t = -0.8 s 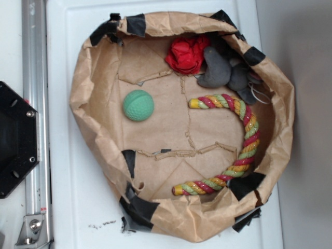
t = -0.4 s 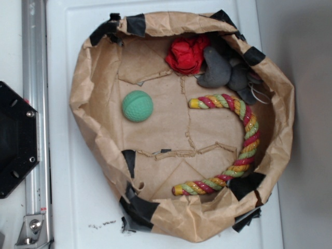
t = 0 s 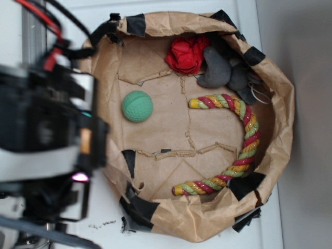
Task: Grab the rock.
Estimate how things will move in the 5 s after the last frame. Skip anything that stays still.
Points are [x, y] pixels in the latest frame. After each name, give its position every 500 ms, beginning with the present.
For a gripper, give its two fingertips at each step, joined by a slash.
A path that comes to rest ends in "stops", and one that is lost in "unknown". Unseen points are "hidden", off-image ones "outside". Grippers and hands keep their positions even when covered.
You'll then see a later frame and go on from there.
black robot gripper: [89, 93]/[81, 198] [171, 80]/[150, 179] [203, 94]/[174, 180] [222, 115]/[187, 187] [241, 136]/[200, 193] [242, 147]/[194, 202] [244, 149]/[199, 204] [253, 152]/[210, 204] [255, 153]/[210, 202] [212, 143]/[170, 187] [220, 122]/[178, 181]

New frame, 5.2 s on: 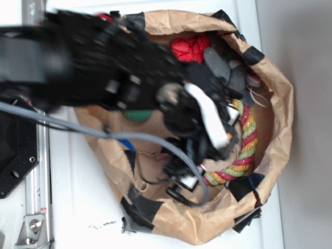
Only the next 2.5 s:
multicolored twisted rope: [220, 140] [220, 140] [220, 140] [220, 138] [219, 134] [217, 121]
black robot gripper: [230, 113]/[188, 179] [243, 142]/[198, 201] [248, 156]/[208, 207] [249, 158]/[209, 205] [241, 158]/[201, 202] [201, 75]/[177, 131]

